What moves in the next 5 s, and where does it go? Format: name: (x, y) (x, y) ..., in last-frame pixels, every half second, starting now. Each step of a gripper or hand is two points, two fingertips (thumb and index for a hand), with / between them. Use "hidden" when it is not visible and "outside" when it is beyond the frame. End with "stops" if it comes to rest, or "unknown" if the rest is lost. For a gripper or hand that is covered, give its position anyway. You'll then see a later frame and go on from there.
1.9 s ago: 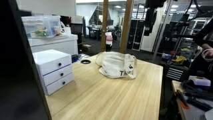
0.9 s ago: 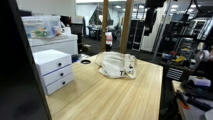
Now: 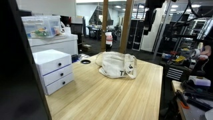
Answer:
operator's hand: (200, 53)/(199, 58) (195, 54)/(193, 59) (203, 55)/(205, 59) (203, 57)/(204, 60) (199, 60)/(198, 62) (196, 63)/(192, 65) (195, 68)/(190, 68) (194, 72)/(190, 74) outside (210, 49)/(212, 51) (209, 49)/(212, 51)
gripper: (149, 31)/(145, 35) (145, 32)/(141, 36) (144, 33)/(139, 37) (144, 33)/(139, 37) (143, 35)/(136, 37) (139, 40)/(131, 41) (134, 45)/(126, 47) (129, 50)/(121, 53) (126, 51)/(117, 54) (126, 53)/(117, 56) (125, 58)/(116, 61)

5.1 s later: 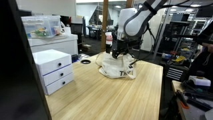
silver and red snack bag: hidden hidden hidden hidden (124, 53) (117, 43) (110, 38) (101, 50) (97, 62) (92, 71) (87, 78)
gripper: (124, 58)/(116, 61) (120, 60)/(116, 61) (118, 61)/(118, 61) (120, 55)/(120, 55) (122, 46)/(122, 46) (118, 35)/(117, 35) (110, 29)/(110, 29) (100, 41)/(100, 41) (94, 53)/(94, 53) (95, 55)/(92, 55) (98, 46)/(91, 46)

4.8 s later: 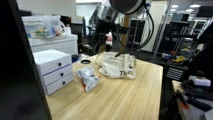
gripper: (96, 52)/(91, 53) (104, 38)/(95, 37) (114, 41)/(105, 40) (124, 47)/(117, 47) (126, 54)/(119, 56) (123, 57)/(116, 60) (120, 55)/(114, 58) (115, 58)/(108, 61) (111, 60)/(106, 61) (109, 61)/(108, 61) (111, 60)/(108, 61)

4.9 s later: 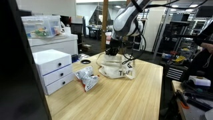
gripper: (110, 60)/(108, 61) (113, 59)/(107, 61) (114, 59)/(106, 60) (116, 56)/(108, 57) (115, 56)/(108, 58) (114, 58)/(106, 60) (115, 60)/(107, 62) (115, 61)/(107, 63) (112, 62)/(108, 63) (110, 63)/(110, 63) (113, 59)/(113, 59)

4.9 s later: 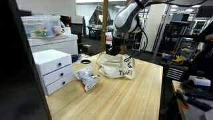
green snack packet: hidden hidden hidden (111, 40) (107, 47) (105, 60) (106, 72) (108, 84) (109, 91) stops
gripper: (112, 60)/(112, 60) (115, 51)/(115, 51) (113, 39)/(113, 39) (107, 26)/(107, 26) (101, 39)/(101, 38) (100, 47)/(98, 47) (103, 41)/(96, 39) (114, 33)/(105, 29) (122, 42)/(115, 39) (123, 53)/(116, 54) (119, 55)/(112, 57)

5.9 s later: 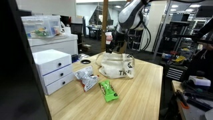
small white snack packet: hidden hidden hidden hidden hidden hidden hidden (116, 56) (112, 49) (108, 43) (105, 38)
operator's hand: (208, 48)/(212, 50) (208, 50)/(211, 52) (208, 52)/(211, 54) (208, 53)/(211, 56) (208, 53)/(211, 56) (207, 53)/(210, 56) outside outside outside outside outside
gripper: (117, 52)/(110, 53) (118, 56)/(111, 58) (116, 60)/(109, 62) (117, 63)/(109, 65) (116, 64)/(110, 66) (113, 65)/(111, 66) (112, 64)/(112, 64) (114, 51)/(114, 51) (115, 39)/(114, 39) (110, 30)/(110, 30) (98, 36)/(98, 36)

